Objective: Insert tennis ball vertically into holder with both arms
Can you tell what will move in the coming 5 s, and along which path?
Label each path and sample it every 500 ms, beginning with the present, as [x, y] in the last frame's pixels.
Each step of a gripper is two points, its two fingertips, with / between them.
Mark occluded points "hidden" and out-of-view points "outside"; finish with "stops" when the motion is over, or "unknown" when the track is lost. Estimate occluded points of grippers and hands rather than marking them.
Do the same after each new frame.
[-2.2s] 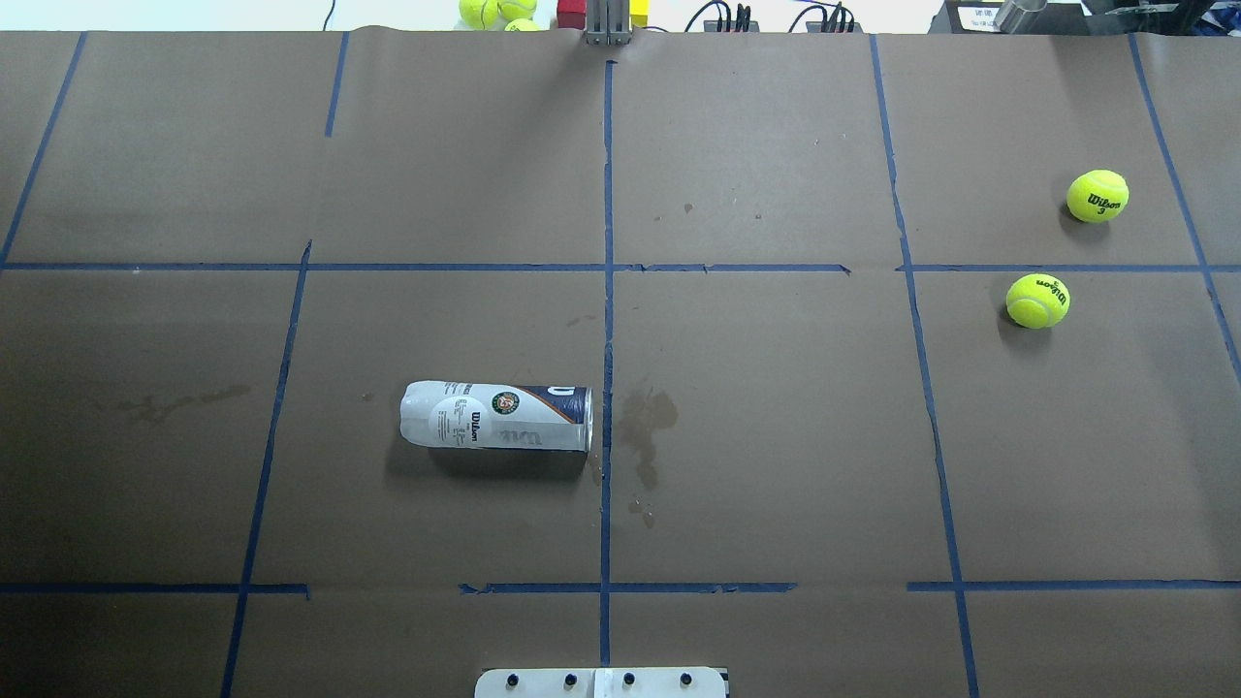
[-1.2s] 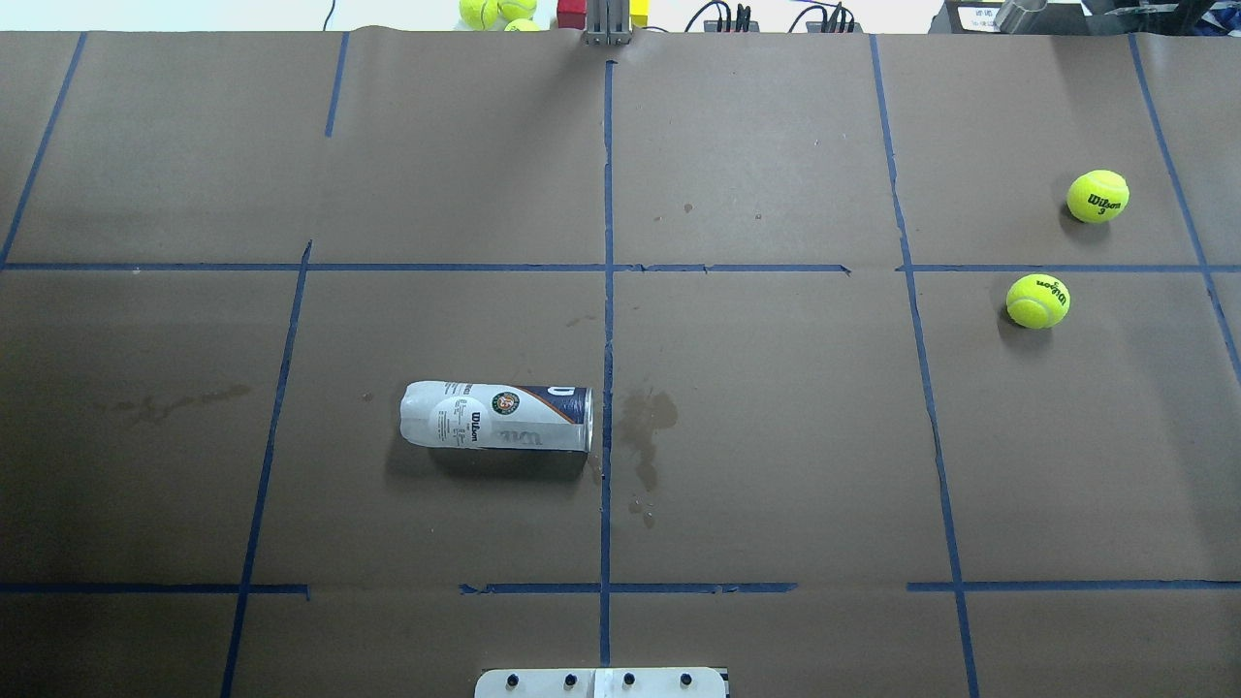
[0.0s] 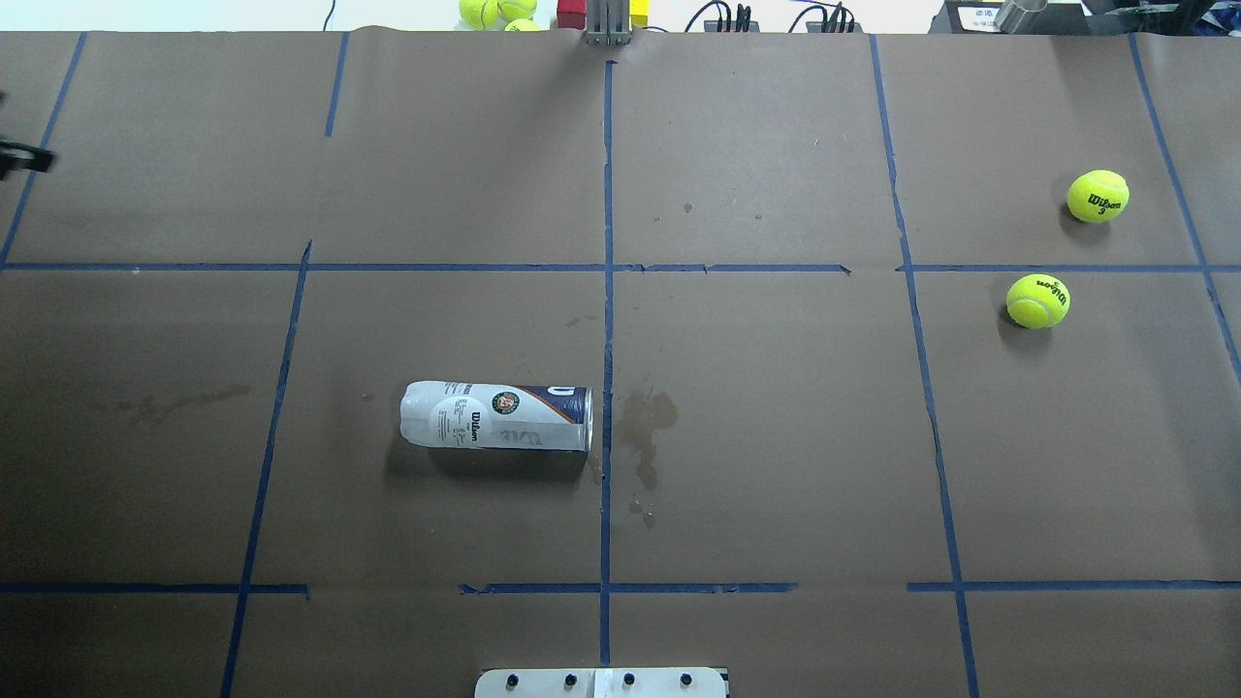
tennis ball can: [496, 417] [496, 417] [496, 417] [496, 417] [496, 417] hidden hidden [496, 417] [496, 414] [510, 404] [530, 392]
robot's left gripper: [95, 109]/[134, 169] [326, 148]/[356, 213] [452, 221]/[482, 288] [508, 249]/[536, 325] [529, 306]/[545, 387] [540, 355]/[549, 434] [552, 370]/[560, 448] [560, 378]/[566, 454] [561, 377]/[567, 449] [559, 382]/[564, 445] [581, 373]/[587, 432]

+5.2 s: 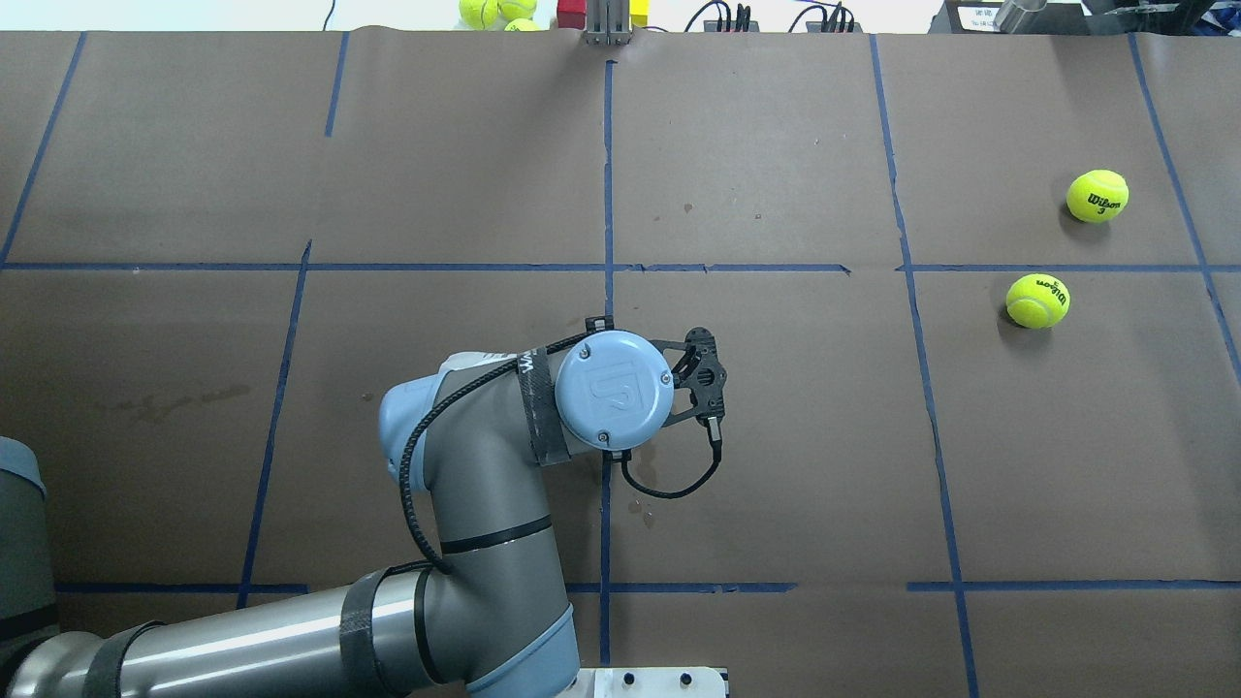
tennis ball can: [537, 388] [610, 347] [696, 291] [690, 264] [650, 273] [633, 293] [624, 310] [620, 318] stops
robot's left gripper: [601, 357]/[608, 418] [663, 289]/[684, 358] [726, 229]/[770, 298] [704, 198]/[757, 266] [654, 206]/[703, 266] [627, 236]/[671, 287] [621, 258]/[664, 305] [617, 267]/[659, 315] [613, 271]/[657, 320] [609, 271]/[655, 319] [604, 266]/[654, 317]

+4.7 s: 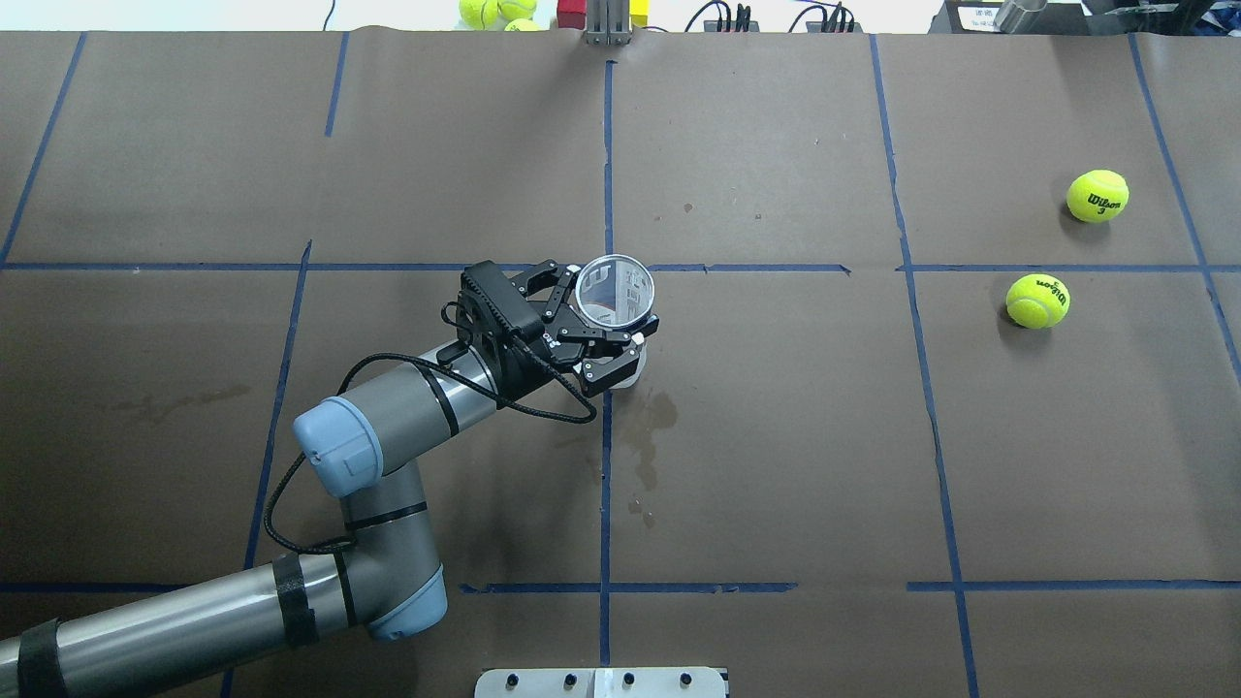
yellow tennis ball: [1037, 301] [1037, 301] [1037, 301] [1037, 301] [1037, 301] [1037, 301] [1037, 301] [1037, 301] [1028, 294] [975, 272] [867, 242]
robot's right gripper: outside outside [1217, 278]/outside [1097, 279]/[1151, 250] [1046, 285]/[1098, 255] [1022, 309]/[1073, 278] [1014, 316]/[1064, 285] [1005, 313]/[1053, 282] [993, 297]/[1027, 273] [932, 244]/[972, 228] [844, 221]/[897, 211]

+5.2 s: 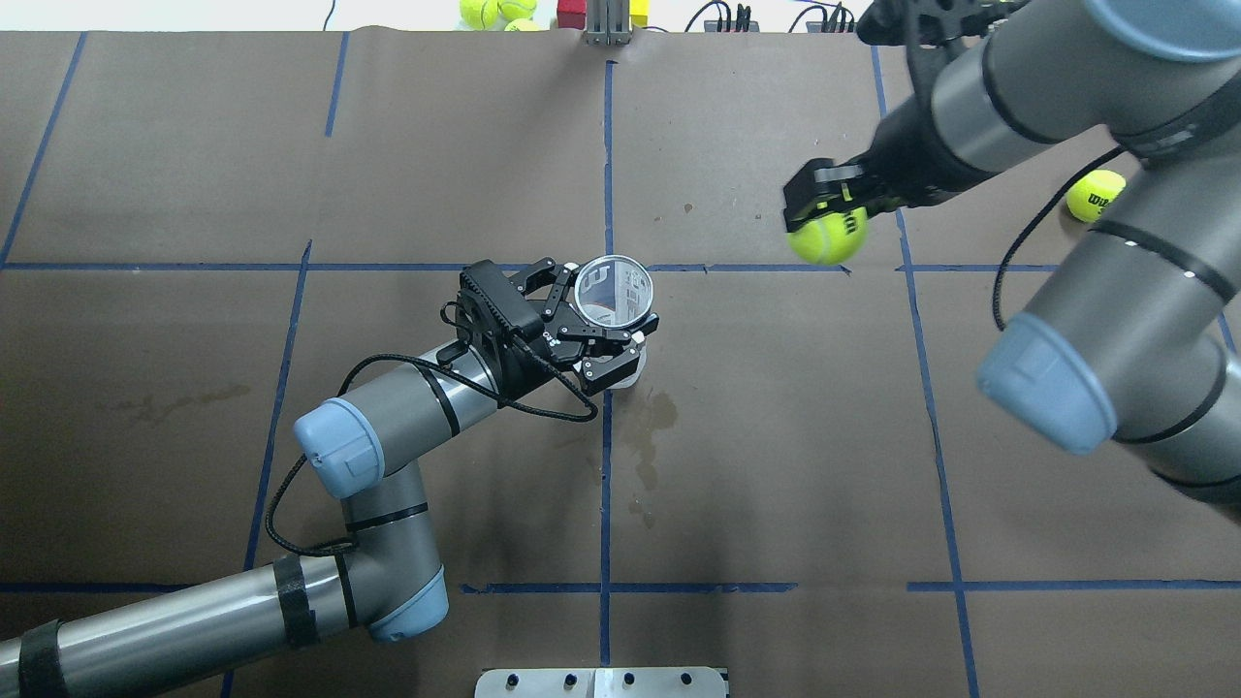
yellow tennis ball: [828, 231] [737, 236] [647, 240] [607, 248] [603, 257] [606, 258] [615, 264] [617, 304] [619, 338] stops
robot's right gripper: [793, 223]/[850, 216] [647, 232]/[712, 229] [582, 227]/[649, 225] [568, 243]/[634, 240] [568, 248]/[633, 244] [571, 250]/[636, 246] [580, 255]/[644, 250] [578, 257]/[653, 252] [568, 258]/[661, 250] [594, 236]/[688, 223] [717, 184]/[804, 159]

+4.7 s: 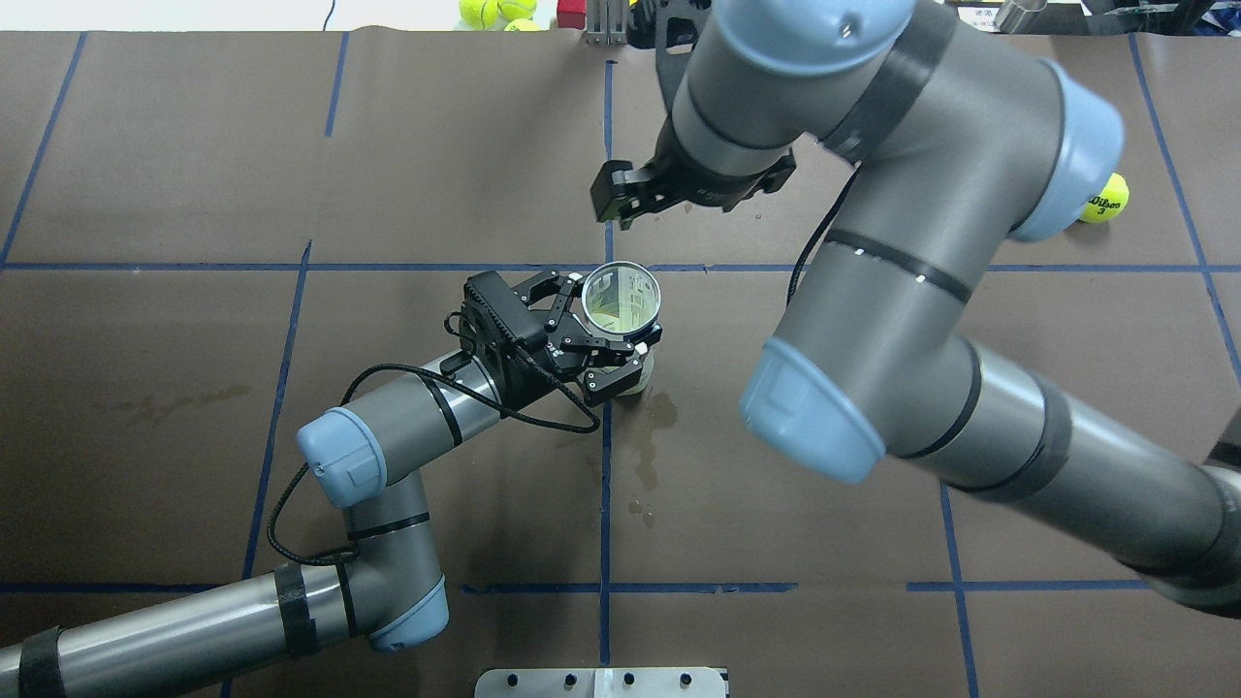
robot's right gripper: [624, 221]/[717, 204] [773, 166]/[856, 136] [942, 145]/[1013, 101] [1053, 156]/[1106, 110] [1113, 170]/[1158, 124] [1117, 182]/[1160, 138] [1113, 189]/[1153, 146] [1096, 207]/[1136, 164] [1094, 216]/[1134, 172] [1087, 224]/[1127, 181] [1084, 215]/[1116, 181]

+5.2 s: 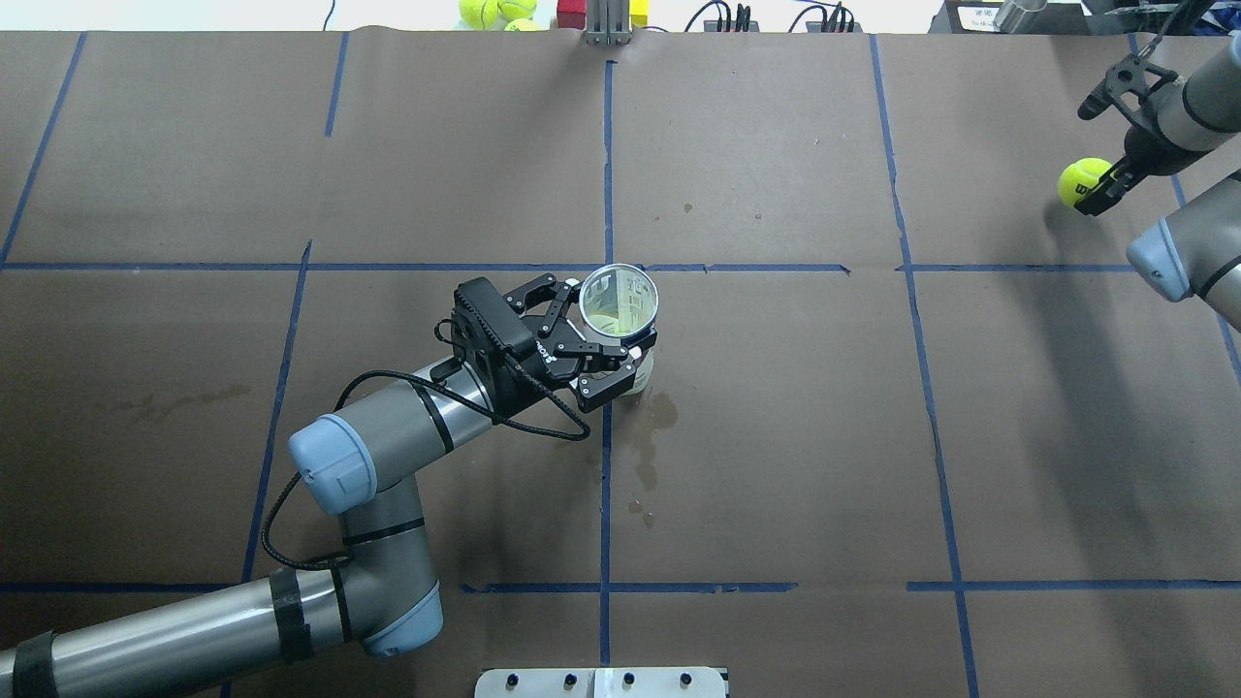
yellow tennis ball: [1088, 184] [1030, 126] [925, 153] [818, 183] [750, 215] [687, 248] [632, 282] [628, 321] [628, 330] stops
robot's right gripper: [1077, 200]/[1105, 171] [1021, 153]/[1055, 131] [932, 150]/[976, 135] [801, 200]/[853, 189] [670, 280]/[729, 270] [622, 311]/[682, 300] [608, 308]/[670, 297] [593, 310]/[687, 292] [593, 310]/[687, 292] [598, 308]/[692, 290] [619, 269]/[714, 252]

